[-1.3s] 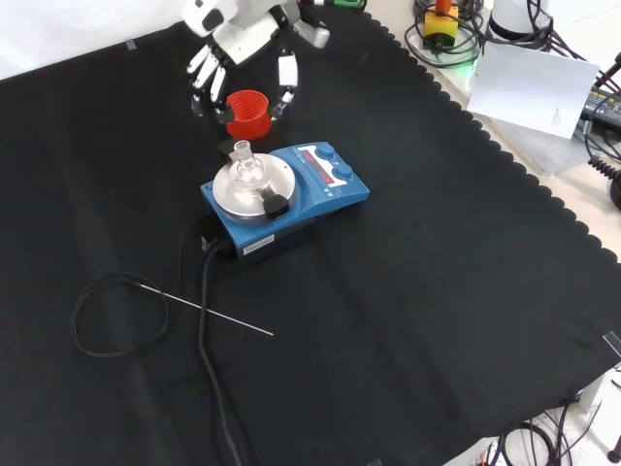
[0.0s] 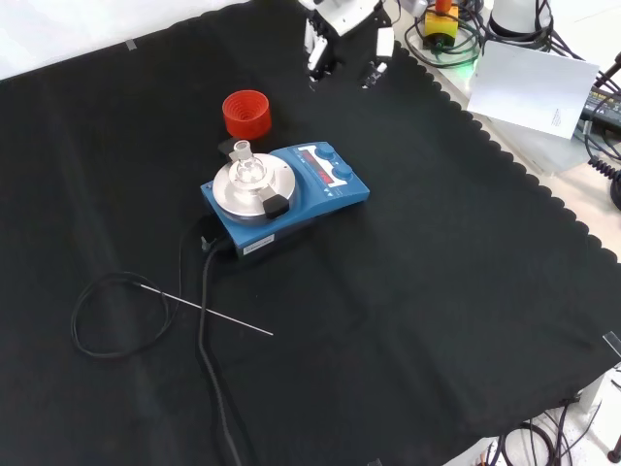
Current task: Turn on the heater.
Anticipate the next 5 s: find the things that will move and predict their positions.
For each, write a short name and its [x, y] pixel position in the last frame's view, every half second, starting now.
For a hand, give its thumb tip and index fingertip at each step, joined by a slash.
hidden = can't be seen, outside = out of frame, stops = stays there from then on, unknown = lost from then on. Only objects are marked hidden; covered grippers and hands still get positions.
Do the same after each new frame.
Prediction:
white and black robot hand: [366, 85]/[312, 87] [373, 97]/[326, 105] [379, 111]/[333, 126] [387, 122]/[339, 141] [389, 129]/[340, 148] [387, 132]/[340, 151] [384, 139]/[339, 159] [383, 142]/[339, 163] stops

